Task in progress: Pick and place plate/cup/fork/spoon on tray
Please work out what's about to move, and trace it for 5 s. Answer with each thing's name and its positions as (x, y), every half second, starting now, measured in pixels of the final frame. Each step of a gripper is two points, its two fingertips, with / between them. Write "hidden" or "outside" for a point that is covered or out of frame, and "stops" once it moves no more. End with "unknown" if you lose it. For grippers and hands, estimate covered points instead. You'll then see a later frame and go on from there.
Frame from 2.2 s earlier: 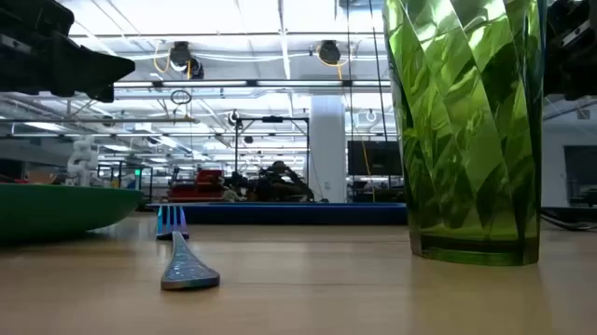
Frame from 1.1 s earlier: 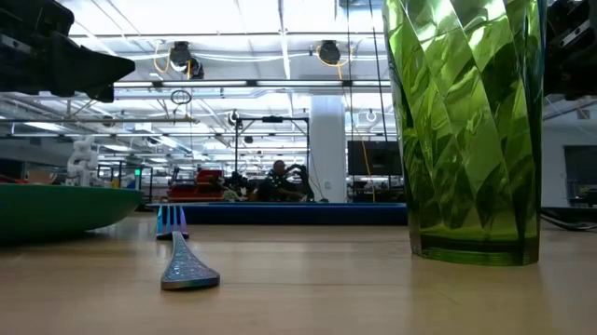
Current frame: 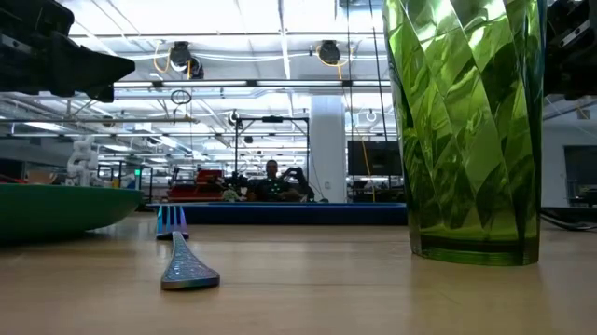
robot's left gripper: (131, 66)/(130, 65) (131, 66)/(130, 65) (131, 66)/(130, 65) (131, 51)/(130, 50) outside outside outside outside outside outside outside
robot's right gripper: (468, 75)/(468, 75) (468, 75)/(468, 75) (468, 75)/(468, 75) (468, 75)/(468, 75) (468, 75)/(468, 75) (468, 61)/(468, 61) (468, 66)/(468, 66) (479, 27)/(479, 27) outside outside outside

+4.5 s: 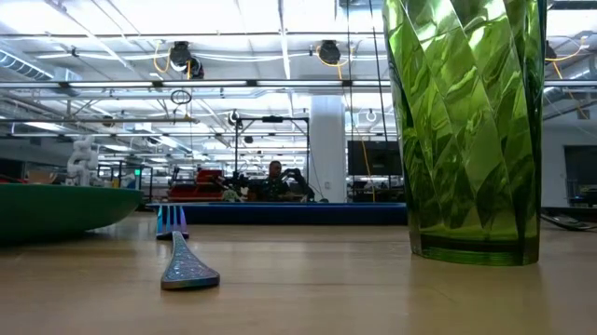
green faceted cup: (469, 116) (470, 115) (472, 114) (473, 114) (464, 114) (454, 114) (454, 114) (458, 106) (417, 79) (316, 52) (267, 81)
robot's left gripper: outside outside outside outside outside outside (409, 25)/(392, 32) (393, 39)/(392, 39) (365, 7)/(364, 7) outside (246, 41)/(245, 41)
robot's right gripper: outside outside outside outside outside outside outside outside outside outside outside/(421, 3)

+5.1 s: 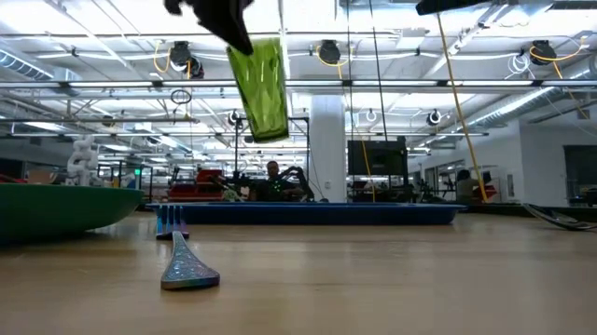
green faceted cup: (260, 89) (244, 128) (229, 167) (228, 169) (227, 171) (229, 172) (235, 172) stops
robot's left gripper: (247, 56)/(247, 56) (231, 125)/(231, 125) (227, 140)/(227, 140) (223, 137)/(223, 137) (226, 145)/(226, 145) (224, 146)/(223, 146) (231, 134)/(231, 135) (212, 98)/(211, 97) (148, 93)/(139, 88) outside outside
robot's right gripper: (425, 5)/(421, 7) (425, 4)/(421, 7) outside/(419, 1) outside/(420, 1) outside outside outside outside stops

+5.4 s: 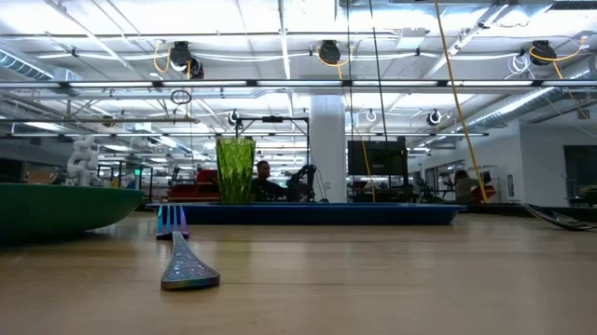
green plate: (42, 210) (42, 210) (43, 210) (60, 189) (112, 101) (187, 83) (219, 78) (239, 86) (259, 97) (284, 130) (297, 158)
iridescent metal fork: (182, 250) (182, 250) (182, 250) (189, 251) (194, 251) stops
robot's left gripper: outside outside outside outside outside (87, 78)/(85, 78) (120, 73)/(118, 74) (138, 71)/(137, 71) (194, 41)/(173, 56) (184, 32)/(166, 40) (202, 58)/(184, 57)
robot's right gripper: outside outside outside outside outside outside (284, 11)/(273, 22) (298, 73)/(291, 74) (295, 80)/(294, 80) (297, 117)/(297, 117) (302, 151)/(302, 151)

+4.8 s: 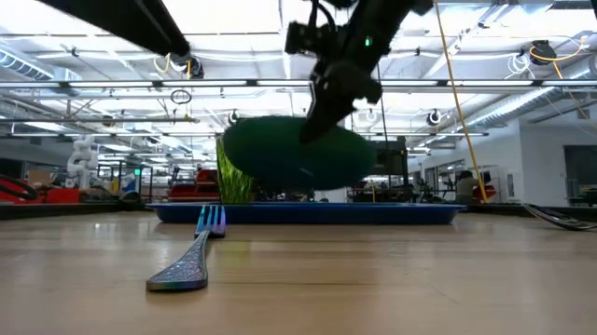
green plate: (299, 154) (294, 164) (290, 170) (282, 171) (280, 180) (281, 191) (281, 198) stops
robot's left gripper: (190, 53)/(172, 54) (216, 92)/(199, 91) (230, 107)/(213, 110) (231, 108)/(214, 111) (231, 107)/(214, 111) (230, 106)/(211, 111) (225, 99)/(202, 103) (225, 96)/(203, 100) (221, 93)/(195, 90) (203, 92)/(141, 86) (216, 26)/(138, 15)
robot's right gripper: (302, 141)/(302, 140) (298, 157)/(298, 157) (295, 167)/(295, 167) (290, 166)/(290, 166) (289, 167)/(289, 167) (293, 171)/(292, 169) (295, 153)/(296, 153) (358, 111)/(360, 114) (474, 118)/(473, 122) (520, 96)/(513, 110) (494, 58)/(484, 79)

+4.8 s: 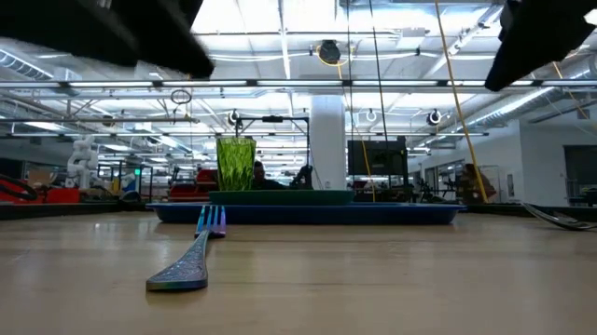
iridescent metal fork: (194, 251) (194, 251) (194, 251) (194, 251) (194, 251) (198, 251) (227, 246) (284, 234) (305, 205) (323, 180) (328, 178)
robot's left gripper: (209, 74)/(138, 69) (198, 70)/(149, 74) (234, 138)/(197, 151) (224, 201)/(191, 213) (230, 224)/(197, 236) (225, 230)/(196, 239) (221, 238)/(219, 239) (245, 230)/(243, 231) (270, 213)/(269, 213) (290, 186)/(290, 187) (289, 186)/(289, 186)
robot's right gripper: (501, 64)/(493, 85) (517, 60)/(500, 82) (543, 62)/(519, 86) (544, 63)/(517, 86) (542, 59)/(515, 83) (539, 49)/(512, 76) outside/(436, 29) (359, 44)/(366, 55) (322, 123)/(330, 124) (303, 179)/(317, 172) (304, 185)/(312, 182)

